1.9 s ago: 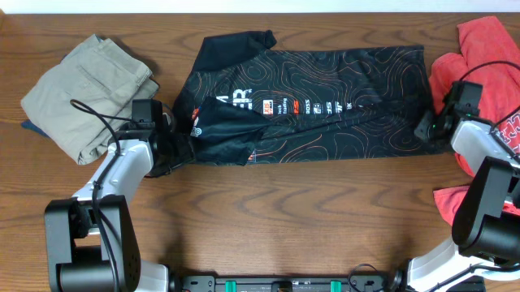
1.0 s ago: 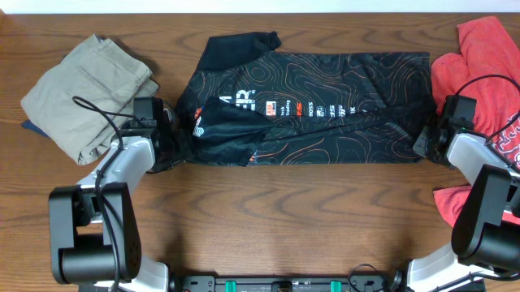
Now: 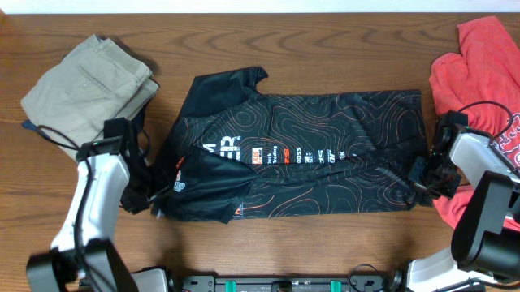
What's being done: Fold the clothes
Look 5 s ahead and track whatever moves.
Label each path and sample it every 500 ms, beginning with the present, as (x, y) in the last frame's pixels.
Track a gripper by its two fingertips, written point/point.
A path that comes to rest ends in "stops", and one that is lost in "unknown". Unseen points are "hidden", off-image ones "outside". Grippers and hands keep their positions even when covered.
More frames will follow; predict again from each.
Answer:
black patterned jersey: (286, 154) (286, 154) (286, 154) (287, 154) (288, 155) (288, 157) (288, 162) (287, 170) (286, 186) stops
robot's left gripper: (150, 204)/(170, 192) (163, 126)/(197, 114) (177, 91)/(208, 83) (211, 89)/(222, 88) (209, 99)/(210, 99) (207, 105)/(208, 104) (207, 107)/(208, 107) (194, 127)/(195, 127) (184, 169)/(185, 169) (170, 195)/(191, 191) (170, 187)/(195, 182)
robot's right gripper: (419, 192)/(425, 195) (407, 125)/(431, 139) (395, 127)/(420, 138) (395, 122)/(421, 132) (406, 92)/(429, 99) (396, 90)/(418, 97) (408, 94)/(408, 94) (435, 129)/(435, 129) (432, 161)/(432, 161) (425, 167)/(445, 175) (413, 172)/(445, 182)

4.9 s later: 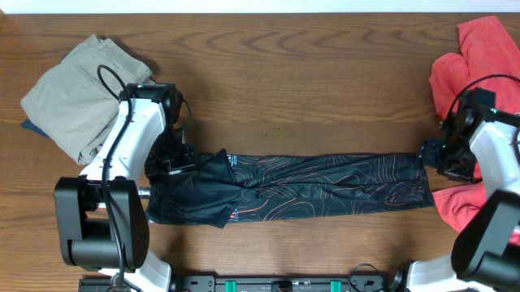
black patterned jersey: (286, 187) (285, 187) (285, 187) (276, 187) (265, 186) (258, 186) (258, 186) (259, 186) (257, 187) (253, 189) (253, 189)
robot's left gripper: (170, 188)/(194, 183) (170, 185)/(195, 180) (170, 185)/(195, 180) (171, 183)/(196, 178) (171, 183)/(196, 178) (171, 183)/(196, 178) (169, 183)/(197, 177) (169, 186)/(202, 179) (168, 192)/(206, 185) (165, 191)/(202, 184) (162, 188)/(199, 182)
robot's right gripper: (418, 168)/(449, 178) (406, 177)/(430, 184) (416, 178)/(416, 178) (412, 159)/(412, 159) (332, 157)/(332, 157) (295, 169)/(295, 169) (293, 172)/(303, 169) (314, 164)/(329, 160) (293, 185)/(307, 182) (292, 196)/(304, 192) (312, 178)/(326, 172)

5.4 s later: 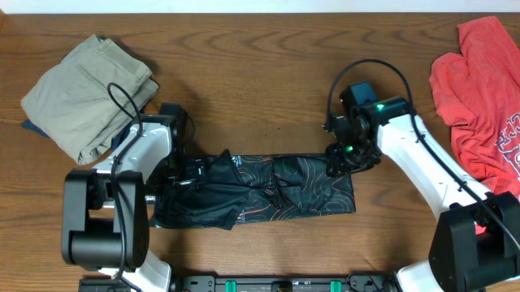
black patterned jersey: (253, 189) (253, 188) (244, 186) (263, 187) (279, 186) (279, 185) (279, 185) (288, 188) (210, 132) (118, 95) (96, 104)
robot's left gripper: (161, 192)/(198, 187) (191, 187)/(194, 186) (177, 181)/(178, 181) (240, 161)/(242, 161) (282, 181)/(306, 185) (209, 150)/(242, 145) (229, 165)/(261, 166) (263, 174)/(265, 174) (201, 122)/(202, 122) (74, 84)/(75, 84) (33, 118)/(65, 93)
robot's right gripper: (329, 173)/(344, 170) (343, 171)/(358, 169) (365, 164)/(382, 163) (369, 162)/(386, 162) stops

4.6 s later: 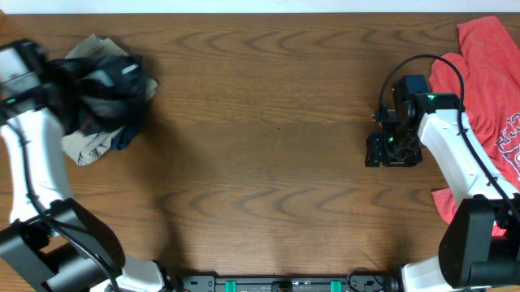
black patterned jersey: (101, 94) (94, 107) stops
robot's left gripper: (55, 88)/(56, 88) (36, 115)/(67, 90) (143, 113)/(179, 102) (150, 155)/(192, 151) (131, 175)/(179, 175) (128, 181)/(177, 181) stops
robot's right gripper: (367, 164)/(387, 164) (367, 164)/(387, 164) (353, 142)/(389, 145) (381, 131)/(423, 138) (385, 171)/(430, 175) (383, 188)/(428, 191) (390, 183)/(437, 187) (376, 168)/(424, 161) (369, 166)/(415, 160) stops

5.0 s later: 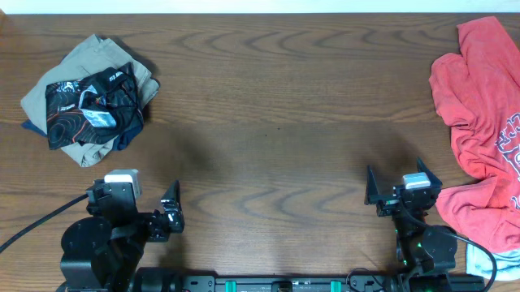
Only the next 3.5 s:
robot's left gripper: (128, 181)/(177, 182) (126, 194)/(175, 193) (141, 173)/(185, 173) (143, 164)/(186, 165) stops

